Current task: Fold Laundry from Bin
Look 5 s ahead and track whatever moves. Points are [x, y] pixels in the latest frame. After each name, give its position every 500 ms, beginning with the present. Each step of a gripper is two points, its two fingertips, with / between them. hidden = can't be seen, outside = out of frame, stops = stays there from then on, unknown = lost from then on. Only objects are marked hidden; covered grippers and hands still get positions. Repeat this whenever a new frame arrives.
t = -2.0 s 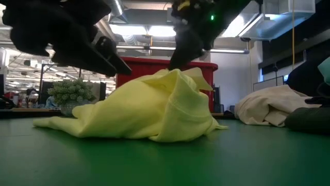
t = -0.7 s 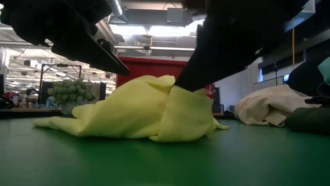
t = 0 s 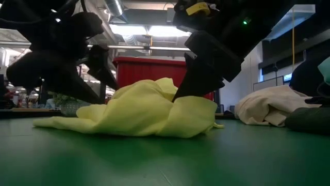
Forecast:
yellow t-shirt: [146, 113] [147, 114] [149, 112] [151, 111] [151, 111] [151, 110] [155, 107] [156, 98] [156, 89] [153, 86] [150, 83]
left gripper: [101, 103]/[118, 89] [103, 107]/[127, 87] [115, 102]/[134, 79] [125, 99]/[139, 73] [127, 99]/[143, 79] [130, 95]/[142, 79] [134, 75]/[138, 68] outside outside outside outside
right gripper: [172, 101]/[175, 102] [183, 104]/[186, 105] [184, 103]/[187, 104] [185, 102]/[188, 103] [185, 102]/[188, 103] [185, 98]/[188, 99] [183, 77]/[186, 79] outside outside outside outside

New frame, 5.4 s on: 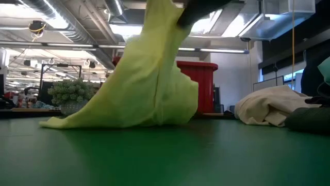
yellow t-shirt: [147, 80] [157, 70] [168, 60] [162, 54] [155, 61] [134, 66] [124, 74] [129, 73] [130, 63] [120, 55] [116, 56]
right gripper: [177, 23]/[180, 26] outside outside outside outside outside [219, 13]/[223, 15] outside outside outside outside

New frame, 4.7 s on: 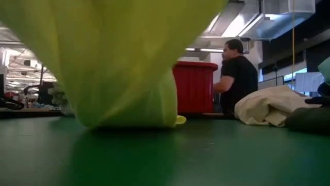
yellow t-shirt: [116, 52] [116, 59] [114, 63] [111, 67] [120, 60] [124, 51] [130, 51] [138, 52] [143, 57] [161, 63] [151, 66]

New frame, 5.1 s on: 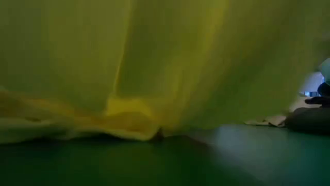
yellow t-shirt: [150, 66] [89, 84] [103, 87] [93, 105] [81, 117] [78, 119] [77, 119] [76, 120] [70, 123] [75, 94] [111, 129]
left gripper: outside outside outside [81, 39]/[84, 37] [84, 54]/[88, 52] outside outside outside outside outside outside
right gripper: outside outside [199, 14]/[202, 16] [200, 58]/[203, 59] [194, 55]/[197, 56] [187, 36]/[189, 39] [161, 37]/[167, 47] [115, 80]/[127, 103] [114, 120]/[124, 147] [156, 83]/[160, 89] [245, 103]/[251, 105]

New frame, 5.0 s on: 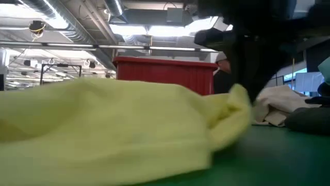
yellow t-shirt: [111, 129] [131, 127] [144, 102] [157, 78] [168, 108] [133, 119] [134, 120] [134, 120] [134, 120] [134, 121] [138, 120]
right gripper: [245, 103]/[251, 105] [290, 98]/[297, 100] outside outside [268, 71]/[274, 72] [239, 72]/[251, 76] [242, 68]/[268, 74] [243, 71]/[280, 78] [236, 101]/[270, 113] [230, 117]/[252, 128] [229, 92]/[238, 98]

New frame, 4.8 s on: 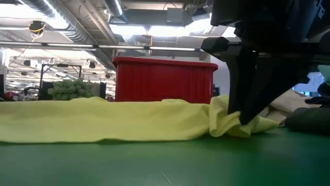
yellow t-shirt: [134, 121] [145, 118] [149, 76] [160, 86] [164, 92] stops
right gripper: [232, 119]/[243, 125] [225, 53]/[231, 58] outside outside outside outside outside outside outside outside outside

